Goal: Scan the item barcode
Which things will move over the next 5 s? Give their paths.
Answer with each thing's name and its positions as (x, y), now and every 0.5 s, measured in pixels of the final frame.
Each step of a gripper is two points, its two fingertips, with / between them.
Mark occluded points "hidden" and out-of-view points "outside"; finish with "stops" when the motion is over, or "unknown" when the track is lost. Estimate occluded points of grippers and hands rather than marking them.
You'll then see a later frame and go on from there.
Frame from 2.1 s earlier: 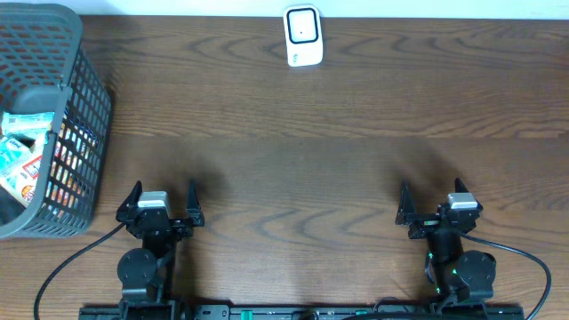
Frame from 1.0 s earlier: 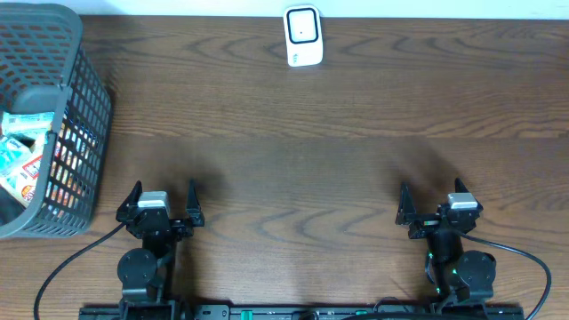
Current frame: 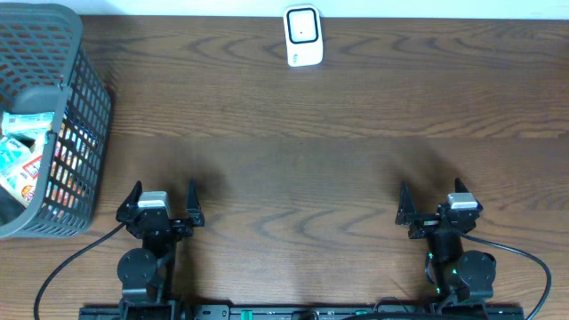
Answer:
robot's left gripper: (142, 184)/(190, 182) (163, 170)/(210, 180) (140, 172)/(196, 206) (112, 56)/(178, 77) outside outside outside/(35, 107) (27, 169)/(43, 129) (39, 174)/(50, 136) (55, 168)/(61, 152) (70, 166)/(71, 165)

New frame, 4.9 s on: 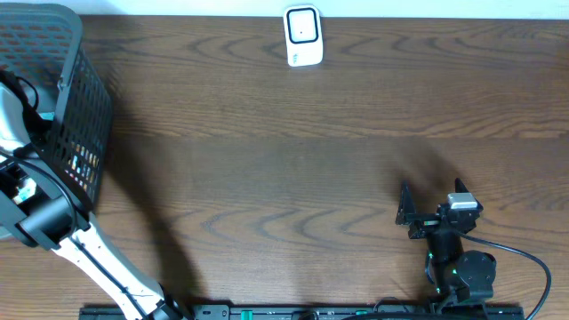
cream snack bag with blue edges: (42, 171) (43, 168) (44, 168) (43, 162) (34, 104) (40, 25) (184, 57) (310, 96) (346, 142) (352, 153) (353, 152)
robot's left gripper: (69, 167)/(69, 166) (64, 177)/(79, 140) (73, 172)/(79, 146) (72, 155)/(72, 154) outside (20, 34)/(21, 32) (214, 46)/(216, 45) (308, 102)/(310, 102) (332, 136)/(349, 143) (307, 114)/(329, 120) (304, 157)/(335, 163)

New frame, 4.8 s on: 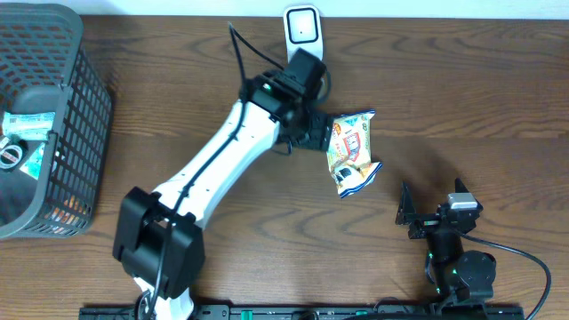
cream snack bag with blue edges: (352, 153) (353, 150) (349, 131) (356, 129) (356, 129) (356, 129) (363, 139) (363, 139) (365, 139) (359, 133) (357, 131)
robot's left gripper: (296, 136)/(328, 141) (319, 170)/(348, 178) (308, 153)/(335, 161) (296, 137)/(324, 144) (290, 95)/(313, 98) (301, 116)/(330, 118) (333, 151)/(361, 156) (318, 135)/(347, 136) (327, 144)/(354, 145) (329, 121)/(356, 128) (334, 110)/(359, 119)

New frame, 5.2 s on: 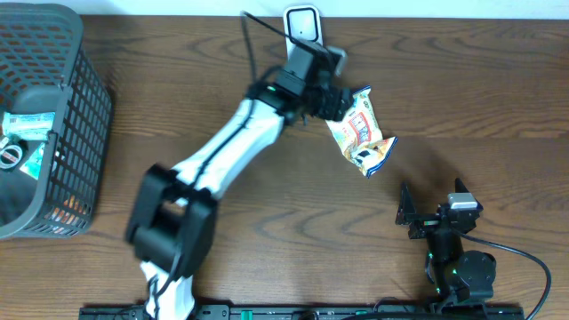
light teal soft packet: (29, 125) (29, 125) hidden (29, 125) (29, 125) hidden hidden hidden hidden (34, 25) (97, 52)
robot's left gripper: (323, 87)/(350, 97) (212, 11)/(253, 15) (14, 60)/(57, 33) outside/(18, 99) (5, 142)/(30, 110) (32, 143)/(55, 114) (37, 137)/(58, 109) (41, 130)/(49, 120) (38, 130)/(39, 127) outside (192, 64)/(195, 63)

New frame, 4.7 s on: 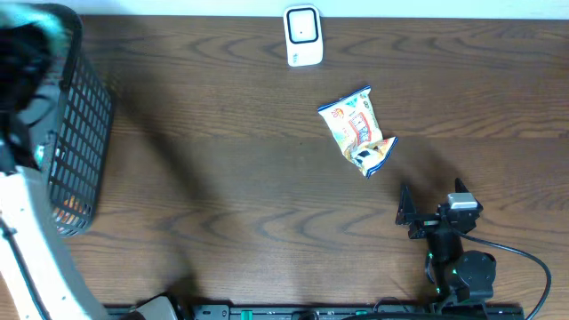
light teal soft packet: (34, 25) (139, 70) (244, 115) (297, 137) (314, 143) (331, 148) (328, 141) stops
robot's left gripper: (57, 31)/(59, 28) (249, 88)/(252, 88) (294, 137)/(296, 137) (283, 153)/(286, 154) (305, 155)/(307, 156) (334, 157)/(337, 158) (330, 144)/(337, 145) (320, 114)/(354, 125) (215, 52)/(259, 53) (120, 55)/(164, 41) (57, 70)/(101, 46)

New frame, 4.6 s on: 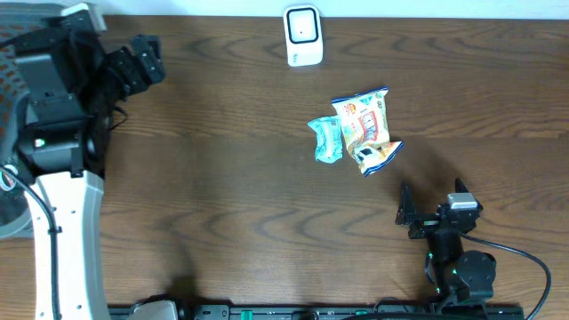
gray plastic basket: (48, 121) (40, 122) (31, 122) (25, 123) (25, 123) (25, 123) (28, 125) (33, 127) (38, 129) (43, 126) (55, 122)
small teal tissue pack: hidden hidden hidden hidden hidden hidden hidden hidden (39, 177) (45, 174) (60, 167)
robot's left gripper: (110, 57)/(154, 42) (44, 79)/(89, 52) (14, 115)/(52, 79) outside/(23, 85) outside/(9, 72) outside/(2, 124) (21, 119)/(22, 118) (35, 105)/(37, 103) (17, 95)/(20, 92) (50, 78)/(51, 77) (97, 65)/(98, 64)

